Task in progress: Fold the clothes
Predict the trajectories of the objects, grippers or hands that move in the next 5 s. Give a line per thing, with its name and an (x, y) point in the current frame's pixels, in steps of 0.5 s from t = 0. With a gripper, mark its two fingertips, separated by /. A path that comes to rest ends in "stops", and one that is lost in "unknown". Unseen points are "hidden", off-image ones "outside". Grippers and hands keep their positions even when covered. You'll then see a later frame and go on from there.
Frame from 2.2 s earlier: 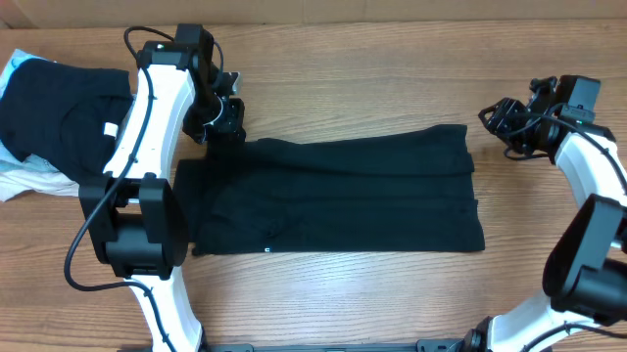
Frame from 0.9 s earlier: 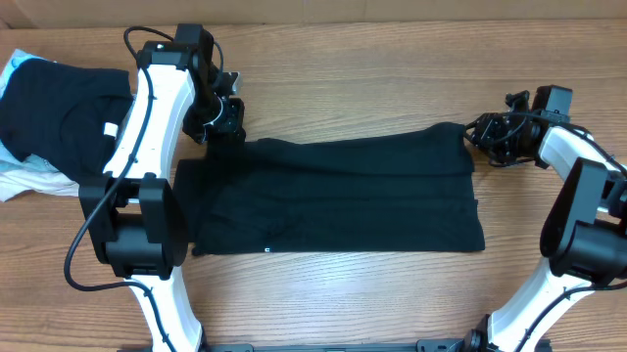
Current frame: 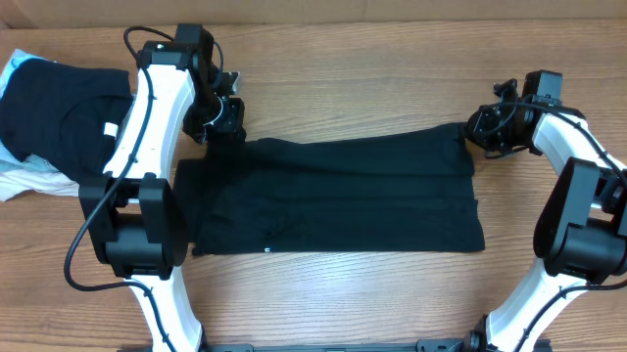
black shirt: (333, 195) (334, 187) (336, 179) (337, 171) stops
robot's left gripper: (235, 139)/(236, 139) (235, 137)/(235, 137) (230, 115)/(230, 115) (228, 106)/(229, 106) (229, 82)/(234, 82) (222, 81)/(236, 82) (226, 113)/(241, 114) (238, 132)/(250, 132) stops
robot's right gripper: (462, 132)/(465, 134) (461, 120)/(461, 120) (482, 79)/(482, 79) (480, 84)/(482, 86) (451, 69)/(463, 74) (460, 102)/(483, 113) (454, 114)/(473, 122) (441, 115)/(444, 116) (447, 104)/(460, 110) (440, 116)/(451, 121) (449, 122)/(449, 122)

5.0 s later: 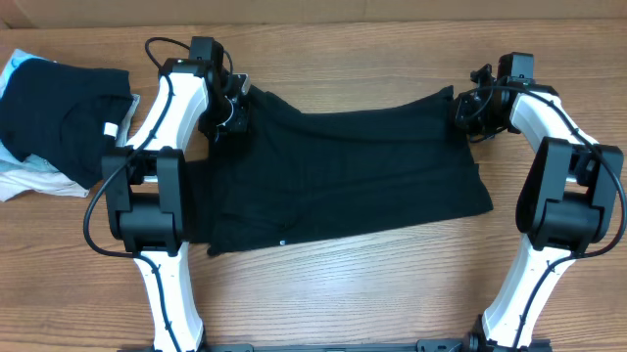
black shirt: (334, 169) (335, 168) (337, 166) (337, 165) (337, 165) (337, 165) (337, 165) (338, 165) (336, 168) (336, 176) (336, 185)
robot's left gripper: (238, 133)/(252, 133) (238, 133)/(252, 133) (238, 133)/(252, 133) (234, 132)/(253, 132) (214, 77)/(252, 78) (210, 86)/(249, 89) (208, 85)/(248, 88) (202, 78)/(242, 82) (208, 76)/(246, 79) (243, 89)/(245, 89) (232, 113)/(233, 113)
robot's right gripper: (449, 122)/(449, 122) (442, 91)/(442, 91) (450, 76)/(462, 83) (448, 87)/(462, 95) (458, 50)/(476, 59) (436, 72)/(454, 80) (435, 80)/(437, 80) (443, 86)/(443, 87) (454, 101)/(455, 101) (459, 115)/(459, 115) (471, 129)/(471, 129)

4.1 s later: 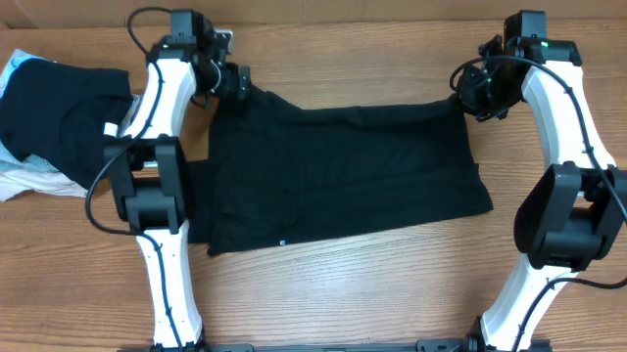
black shirt: (335, 169) (336, 178) (336, 187) (337, 194) (338, 195) (339, 196) (338, 196) (336, 196) (336, 195) (344, 191) (350, 190)
robot's left gripper: (219, 85)/(252, 86) (243, 92)/(244, 92) (232, 127)/(232, 127) (237, 162)/(238, 162) (239, 201)/(239, 201) (227, 215)/(242, 214) (222, 203)/(241, 202) (222, 187)/(229, 187) (221, 198)/(221, 198) (190, 144)/(204, 144) (195, 133)/(214, 131)
robot's right gripper: (455, 107)/(455, 107) (461, 118)/(461, 118) (479, 128)/(479, 128) (479, 146)/(480, 147) (479, 165)/(480, 165) (474, 170)/(485, 175) (474, 155)/(500, 168) (458, 164)/(487, 178) (450, 183)/(451, 183) (498, 147)/(499, 147) (449, 143)/(450, 143)

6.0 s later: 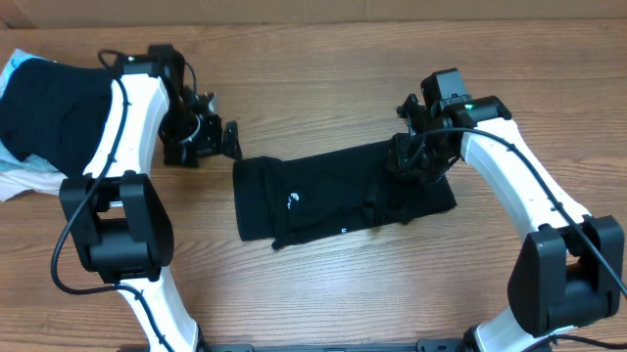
black shirt: (344, 192) (344, 192) (344, 192) (344, 192) (350, 192) (355, 195) (351, 194) (330, 185) (324, 182) (323, 179) (323, 177)
robot's left gripper: (199, 164)/(241, 156) (214, 198)/(253, 186) (216, 195)/(254, 184) (238, 202)/(276, 196) (254, 207)/(288, 201) (281, 207)/(306, 209) (264, 218)/(265, 217) (282, 153)/(284, 153) (320, 172)/(358, 187) (282, 138)/(316, 148) (298, 148)/(298, 148)
robot's right gripper: (385, 169)/(401, 169) (423, 183)/(426, 184) (374, 154)/(375, 154) (390, 197)/(394, 198) (368, 197)/(375, 198) (369, 195)/(377, 197) (383, 193)/(387, 194) (389, 176)/(396, 177) (398, 172)/(408, 174) (390, 171)/(408, 175) (420, 158)/(437, 167)

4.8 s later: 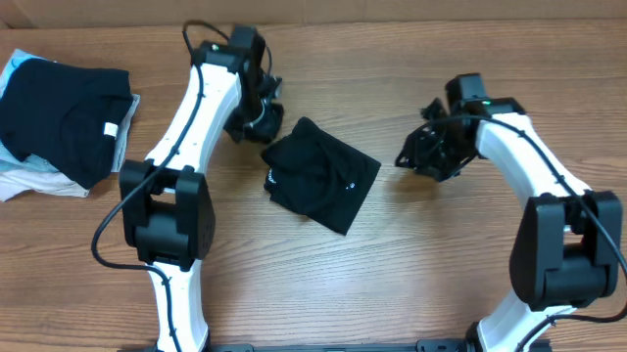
robot's left gripper: (271, 141)/(271, 141) (357, 180)/(357, 181) (304, 138)/(304, 138) (325, 166)/(325, 166) (340, 212)/(340, 212) (279, 159)/(304, 161) (281, 183)/(292, 184) (286, 201)/(286, 201) (267, 192)/(267, 192) (265, 201)/(274, 200) (299, 167)/(299, 166)
robot's right gripper: (398, 166)/(416, 171) (435, 158)/(449, 168) (417, 158)/(432, 166) (416, 158)/(432, 167) (415, 159)/(432, 169) (361, 186)/(379, 190) (333, 188)/(358, 190) (336, 197)/(340, 197) (362, 215)/(365, 215) (372, 219)/(378, 220) (353, 164)/(353, 164)

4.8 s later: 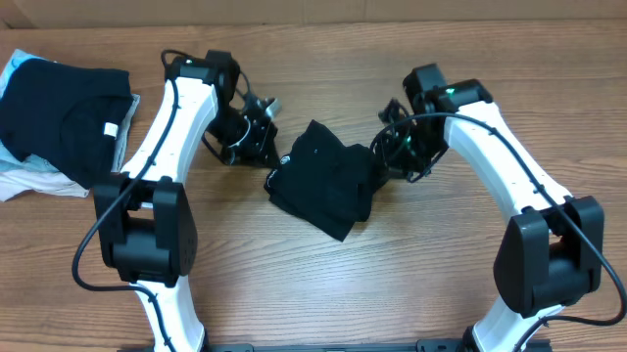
black shirt: (325, 180) (326, 180) (331, 174) (331, 160) (331, 160) (331, 160) (332, 160) (322, 159) (274, 149) (195, 128) (117, 107)
robot's left gripper: (279, 172)/(279, 172) (292, 206)/(294, 206) (284, 203)/(290, 202) (286, 147)/(296, 142) (272, 176)/(305, 159) (252, 165)/(277, 150) (298, 166)/(325, 155) (325, 166)/(327, 164) (247, 95)/(249, 93) (60, 64)/(62, 60) (48, 115)/(60, 78)
robot's right gripper: (373, 182)/(373, 182) (346, 183)/(348, 184) (353, 194)/(354, 194) (354, 174)/(356, 175) (353, 172)/(356, 173) (349, 172)/(354, 174) (349, 172)/(354, 175) (353, 176)/(355, 177) (409, 146)/(413, 148) (410, 150)/(414, 152) (410, 155)/(414, 158)

